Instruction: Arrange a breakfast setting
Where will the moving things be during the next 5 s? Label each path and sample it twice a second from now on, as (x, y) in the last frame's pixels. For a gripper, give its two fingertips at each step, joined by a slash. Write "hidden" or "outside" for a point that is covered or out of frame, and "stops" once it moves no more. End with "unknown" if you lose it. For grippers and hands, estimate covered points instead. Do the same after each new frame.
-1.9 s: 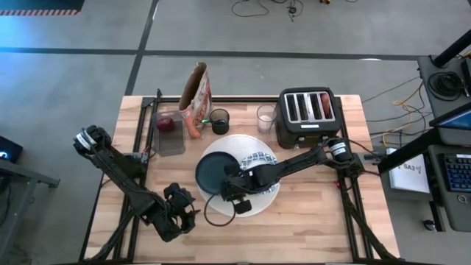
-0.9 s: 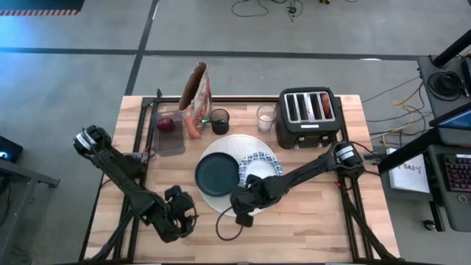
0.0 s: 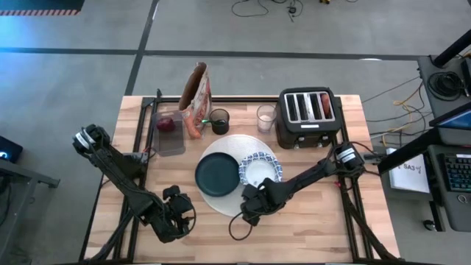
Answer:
dark green plate: (218, 174) (222, 180) (227, 185) stops
round white placemat: (238, 175) (242, 181) (247, 186) stops
blue and white paper bowl: (260, 174) (265, 178) (271, 182) stops
robot's left gripper: (191, 206)/(194, 217) (192, 206)/(194, 217) (191, 206)/(194, 217) (191, 204)/(194, 215) (189, 188)/(193, 199) (191, 186)/(195, 196) (174, 167)/(177, 178) (172, 152)/(175, 161) (174, 143)/(179, 150) (175, 140)/(181, 146) (177, 146)/(181, 150)
robot's right gripper: (254, 203)/(254, 203) (260, 211)/(260, 211) (267, 215)/(267, 215) (267, 209)/(267, 208) (260, 175)/(260, 175) (260, 172)/(261, 170) (260, 173)/(262, 168) (264, 166)/(266, 161) stops

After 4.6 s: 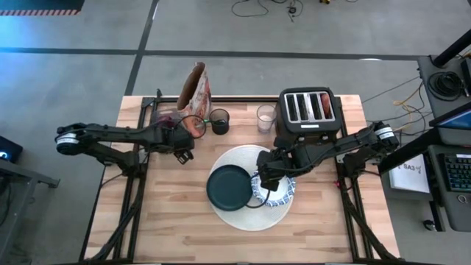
translucent grey container: (168, 131) (165, 134) (162, 145) (170, 163) (184, 176) (198, 177) (210, 179) (222, 185) (224, 188) (227, 191) (230, 192)
red apple: (166, 123) (164, 126) hidden hidden (185, 164) (206, 166) (224, 170) (234, 176) (238, 182) (242, 187) (246, 187)
robot's left gripper: (175, 140)/(181, 147) (178, 148)/(180, 151) (181, 161)/(181, 161) (181, 183)/(181, 183) (179, 205)/(179, 205) (190, 203)/(190, 203) (200, 207)/(200, 207) (208, 211)/(208, 211) (210, 215)/(210, 215) stops
robot's right gripper: (264, 165)/(266, 160) (265, 164)/(266, 160) (265, 164)/(266, 161) (265, 164)/(266, 161) (262, 165)/(262, 162) (255, 186)/(252, 180) (250, 198)/(247, 193) (250, 202)/(247, 196) (253, 205)/(250, 198) stops

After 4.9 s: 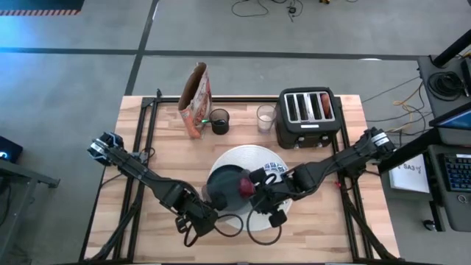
translucent grey container: (230, 192) (230, 193) (234, 192) (237, 191) (240, 191) (267, 194) (284, 197) (307, 211) (320, 220) (326, 226) (329, 229)
red apple: (246, 187) (247, 187) (250, 185) (254, 184) (258, 182) (281, 185) (275, 190) (299, 204) (312, 211) (317, 214) (320, 216)
robot's left gripper: (212, 218)/(212, 218) (213, 217)/(213, 217) (216, 216)/(216, 216) (222, 214)/(217, 216) (225, 208)/(219, 212) (225, 205)/(219, 209) (223, 203)/(218, 207) (220, 206)/(215, 210) (216, 212)/(211, 215) stops
robot's right gripper: (254, 206)/(251, 199) (253, 206)/(251, 200) (253, 205)/(253, 205) (253, 206)/(253, 206) (261, 204)/(261, 204) (283, 207)/(283, 207) (297, 213)/(297, 213) (314, 226)/(314, 226) (323, 238)/(323, 238) (332, 248)/(332, 248) (328, 257)/(328, 256)

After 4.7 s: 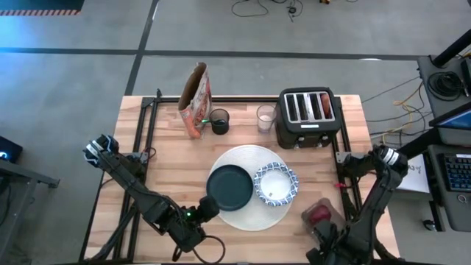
red apple: (319, 216) (321, 216) (322, 217) hidden hidden hidden (332, 217) (334, 217) (331, 214) stops
robot's left gripper: (215, 214)/(210, 217) (214, 213)/(209, 216) (213, 212)/(208, 215) (211, 209)/(207, 214) (212, 208)/(207, 213) (211, 208)/(207, 212) (211, 207)/(206, 212) (210, 205)/(206, 209) (205, 195)/(201, 200) (201, 182)/(199, 188) (201, 171)/(200, 178)
robot's right gripper: (331, 254)/(331, 254) (329, 255)/(329, 255) (312, 232)/(312, 232) (299, 220)/(300, 215) (297, 221)/(296, 217) (297, 224)/(297, 221) (307, 221)/(307, 217) (318, 215)/(318, 211) (307, 202)/(307, 198) (293, 177)/(294, 174) (288, 164)/(289, 161)

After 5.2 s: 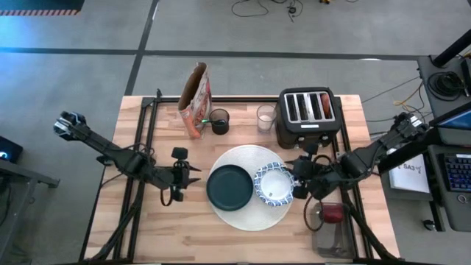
robot's left gripper: (201, 171)/(201, 177) (197, 169)/(197, 173) (186, 142)/(188, 146) (183, 134)/(187, 139) (179, 129)/(189, 137) (179, 126)/(190, 132) (181, 128)/(192, 133) (188, 132)/(200, 140) (187, 132)/(198, 139) (188, 132)/(200, 139) (191, 132)/(202, 140)
robot's right gripper: (284, 167)/(285, 164) (281, 161)/(282, 157) (282, 153)/(283, 150) (282, 151)/(284, 148) (282, 152)/(283, 149) (282, 152)/(283, 149) (282, 152)/(283, 149) (282, 152)/(283, 149) (282, 152)/(283, 149) (280, 151)/(281, 148) (278, 149)/(279, 146)

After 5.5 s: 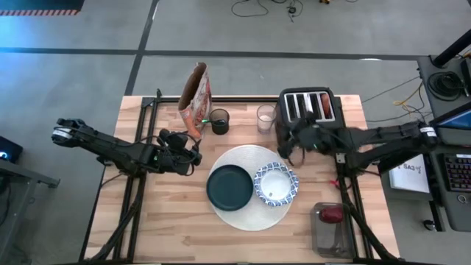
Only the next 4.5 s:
robot's right gripper: (277, 128)/(279, 125) (271, 121)/(274, 116) (267, 127)/(268, 121) (267, 125)/(267, 119) (266, 123)/(267, 118) (262, 119)/(263, 114) (263, 123)/(263, 120) (263, 130)/(263, 130) (256, 143)/(256, 143) (255, 159)/(255, 159)

